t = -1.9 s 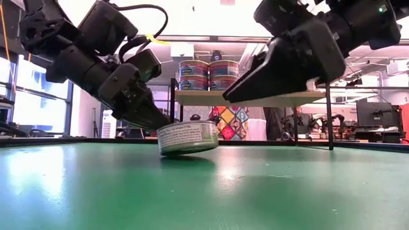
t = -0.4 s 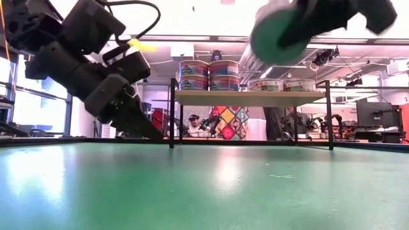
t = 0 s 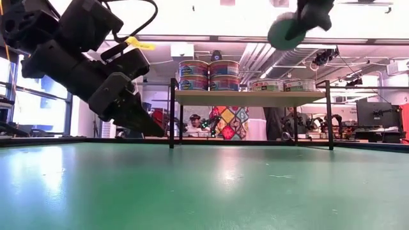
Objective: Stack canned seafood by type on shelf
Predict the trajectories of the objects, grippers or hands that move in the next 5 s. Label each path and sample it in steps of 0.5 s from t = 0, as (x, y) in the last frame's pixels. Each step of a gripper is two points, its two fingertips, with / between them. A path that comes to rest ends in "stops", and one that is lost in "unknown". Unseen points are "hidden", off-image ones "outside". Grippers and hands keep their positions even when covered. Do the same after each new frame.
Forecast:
green and white tuna can: (286, 31) (293, 65) (301, 68) (302, 69) (301, 73) stops
robot's left gripper: (163, 134)/(163, 134) (165, 131)/(165, 131) (165, 131)/(165, 131) (165, 131)/(165, 131) (165, 131)/(165, 131) (165, 131)/(165, 131) (165, 131)/(165, 131) (168, 127)/(168, 127) (170, 124)/(170, 124) (171, 122)/(171, 122) (179, 105)/(179, 105)
robot's right gripper: (286, 37)/(286, 32) (296, 70)/(294, 65) (304, 74)/(303, 68) (308, 79)/(305, 71) (307, 78)/(303, 68) (307, 69)/(304, 60) (320, 65)/(312, 64) outside outside outside (389, 154)/(389, 154)

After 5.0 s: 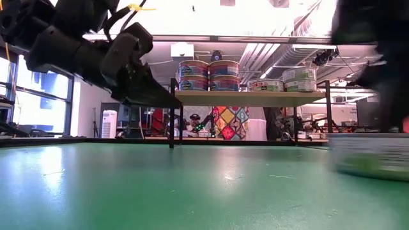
green and white tuna can: (380, 157) (282, 149) (282, 149) (282, 149) (280, 149) (280, 149) (279, 143) (277, 137) (276, 132) (276, 127) (288, 128)
robot's left gripper: (179, 105)/(179, 105) (209, 54)/(209, 54) (252, 63)/(252, 63) (277, 131)/(277, 131) (271, 135)/(271, 135) (271, 139)/(271, 139) (270, 145)/(270, 145) (269, 146)/(269, 146) (269, 147)/(269, 147) (268, 152)/(268, 152) (260, 165)/(260, 165)
robot's right gripper: (389, 154)/(389, 154) (240, 107)/(240, 107) (319, 29)/(319, 29) (336, 30)/(336, 30) (336, 34)/(336, 35) (345, 138)/(323, 121) (297, 160)/(282, 134) (288, 140)/(277, 118) (294, 130)/(285, 110) (298, 138)/(289, 120) (301, 142)/(290, 124)

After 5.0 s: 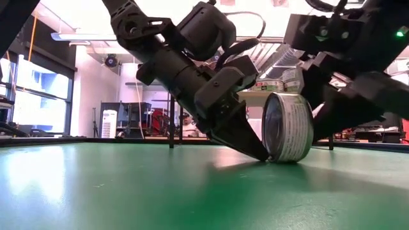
green and white tuna can: (288, 128) (291, 127) (294, 127) (296, 127) (302, 124) (275, 32) (270, 52) (267, 61) (266, 69) (267, 73) (268, 75)
robot's left gripper: (260, 165)/(260, 165) (258, 145)/(258, 145) (264, 133)/(264, 133) (277, 120)/(277, 120) (214, 132)/(214, 132) (219, 136)/(219, 136) (222, 132)/(222, 132) stops
robot's right gripper: (301, 142)/(290, 124) (322, 119)/(308, 108) (315, 114)/(277, 96) (317, 117)/(277, 103) (314, 109)/(299, 105) (281, 27)/(280, 20) (272, 60)/(272, 54) (269, 66)/(269, 60) (272, 69)/(272, 62) (277, 73)/(275, 62) (281, 50)/(281, 48)

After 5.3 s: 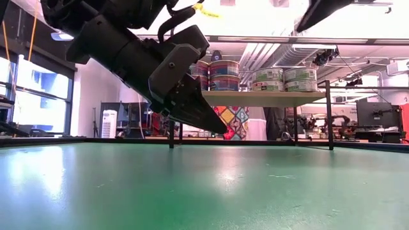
robot's left gripper: (224, 129)/(224, 129) (211, 61)/(211, 61) (186, 84)/(186, 84) (180, 69)/(180, 69) (139, 56)/(139, 56) (120, 47)/(120, 47) (108, 54)/(108, 54) (103, 56)/(103, 56) stops
robot's right gripper: (302, 28)/(296, 32) (358, 3)/(341, 17) outside/(344, 13) (361, 2)/(345, 16) (340, 28)/(339, 29) (337, 34)/(336, 34) (336, 38)/(336, 38) (336, 46)/(336, 46) (326, 55)/(326, 55) stops

